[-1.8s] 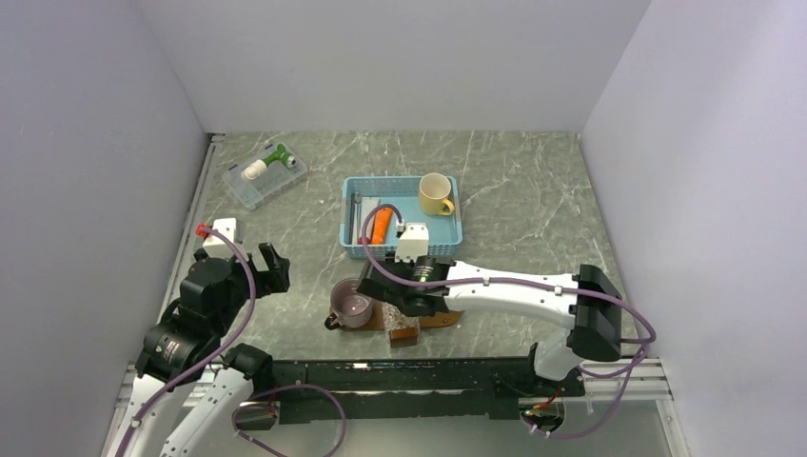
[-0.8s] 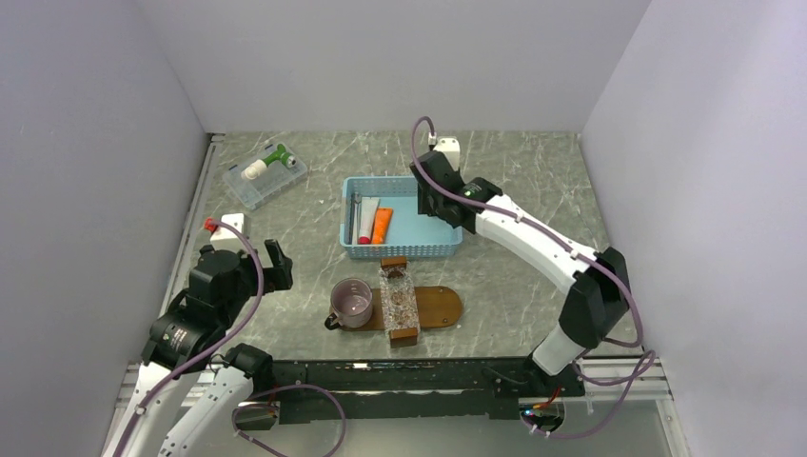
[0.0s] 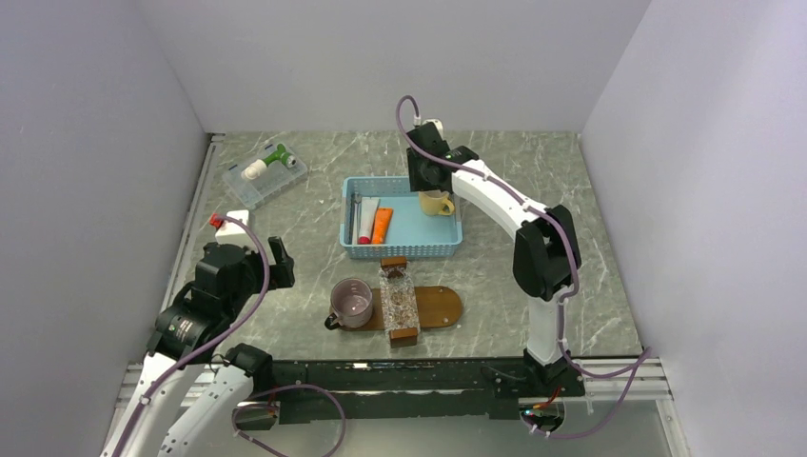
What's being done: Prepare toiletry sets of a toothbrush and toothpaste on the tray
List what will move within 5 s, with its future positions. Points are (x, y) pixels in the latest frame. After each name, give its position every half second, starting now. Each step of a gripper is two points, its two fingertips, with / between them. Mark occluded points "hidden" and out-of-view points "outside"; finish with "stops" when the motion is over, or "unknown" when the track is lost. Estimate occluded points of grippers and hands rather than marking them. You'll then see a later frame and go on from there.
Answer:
yellow mug: (436, 194) (436, 194) (436, 194) (439, 193) (442, 195) (448, 208) (452, 247) (456, 286) (448, 292) stops
robot's right gripper: (418, 186)/(432, 184) (414, 189)/(426, 187) (419, 191)/(423, 190) (421, 191)/(422, 191) (428, 174)/(429, 174) (433, 202)/(434, 202) (443, 255)/(444, 255) (443, 290)/(443, 289) (435, 294)/(436, 294) (433, 300)/(434, 299) (433, 301)/(434, 300)

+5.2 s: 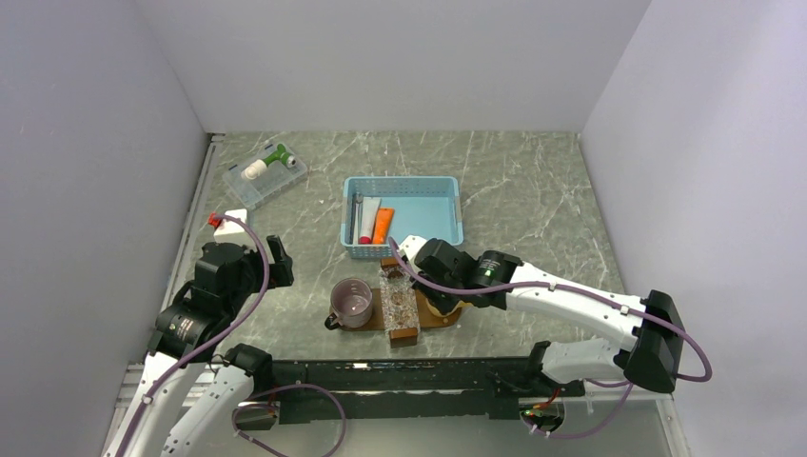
robot's right gripper: (432, 302)/(434, 299) (430, 298)/(439, 288) (419, 273)/(431, 263) (393, 265)/(407, 257) (372, 256)/(375, 255) (369, 259)/(369, 258) (373, 256)/(373, 256) (378, 256)/(379, 256) (383, 258)/(384, 258) (389, 239)/(389, 239) (423, 244)/(424, 244)

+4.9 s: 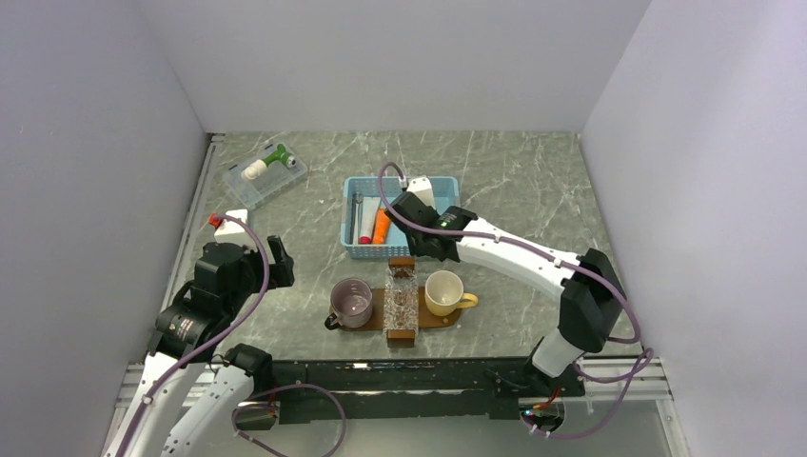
orange toothpaste tube: (382, 225) (382, 225) (382, 225) (382, 225) (382, 225) (382, 225) (382, 225) (382, 225) (382, 225) (383, 221) (396, 202)
robot's right gripper: (423, 242)/(423, 242) (421, 255)/(421, 255) (415, 258)/(415, 258) (413, 255)/(414, 255) (403, 225)/(411, 223) (379, 216)/(398, 211) (376, 224)/(396, 222) (374, 225)/(393, 226) (376, 226)/(387, 228) (381, 224)/(388, 225) (396, 194)/(402, 195)

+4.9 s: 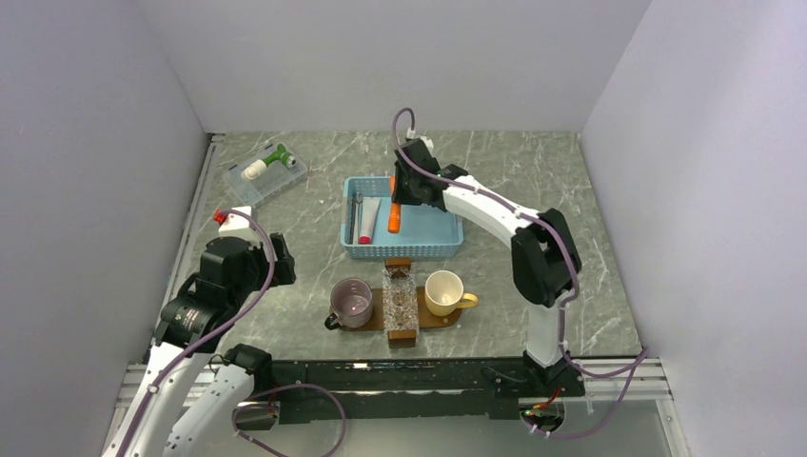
orange toothpaste tube: (395, 203) (402, 204) (393, 246) (384, 283) (375, 293) (365, 303) (359, 309) (359, 308) (359, 300) (368, 290) (380, 276)
robot's left gripper: (251, 264)/(292, 259) (264, 261)/(303, 260) (297, 255)/(328, 262) (324, 271)/(344, 283) (332, 288)/(345, 303) (336, 298)/(345, 309) (341, 303)/(344, 306) (344, 303)/(345, 305) (344, 298)/(345, 300) (352, 288)/(355, 290) (375, 269)/(378, 271)
robot's right gripper: (395, 198)/(401, 199) (399, 196)/(405, 195) (386, 245)/(390, 241) (377, 288)/(380, 283) (361, 303)/(363, 297) (350, 310)/(351, 304) (350, 310)/(351, 305) (350, 318)/(355, 297) (373, 295)/(388, 269) (406, 266)/(429, 251) (434, 262)/(459, 255)

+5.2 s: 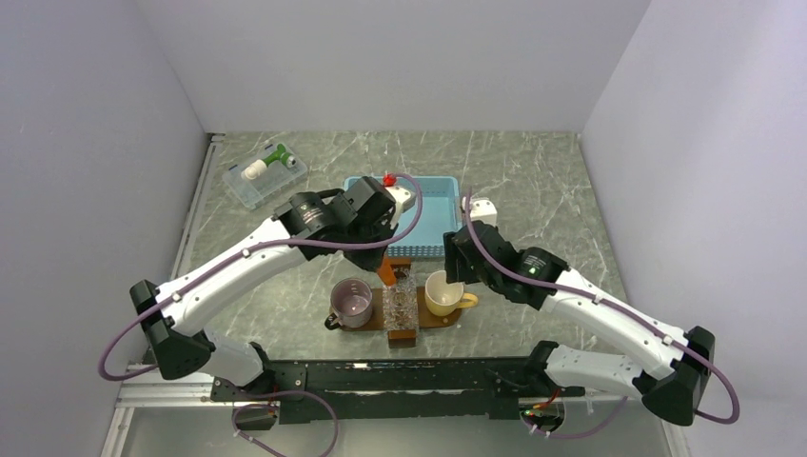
orange toothpaste tube: (383, 266) (395, 263) (396, 264) (398, 267) (399, 271) stops
robot's left gripper: (377, 262)/(380, 264) (389, 255)/(392, 257) (391, 257)/(394, 259) (394, 261)/(397, 263) (395, 267)/(398, 269) (395, 269)/(398, 271) (396, 269)/(399, 271) (397, 269)/(400, 271) (396, 268)/(399, 270) (396, 268)/(399, 271) (391, 264)/(402, 274)

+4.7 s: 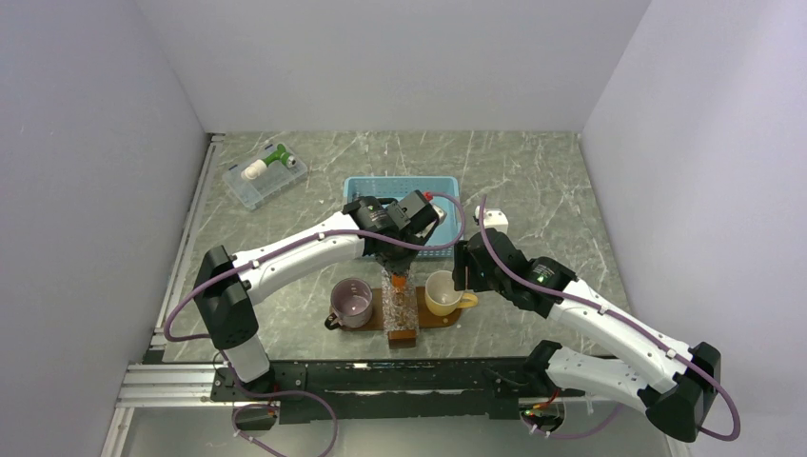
robot's left gripper: (393, 267)/(400, 272) (392, 256)/(408, 269) (388, 231)/(413, 250) (361, 200)/(398, 217) (358, 194)/(392, 204) (357, 201)/(388, 208) (361, 212)/(389, 217) (360, 214)/(385, 219) (361, 216)/(382, 220) (373, 222)/(390, 226) (379, 223)/(384, 224)
robot's right gripper: (455, 274)/(481, 271) (455, 274)/(481, 271) (452, 261)/(479, 259) (452, 245)/(481, 242) (458, 244)/(486, 241) (461, 248)/(489, 244) (465, 251)/(493, 247) stops

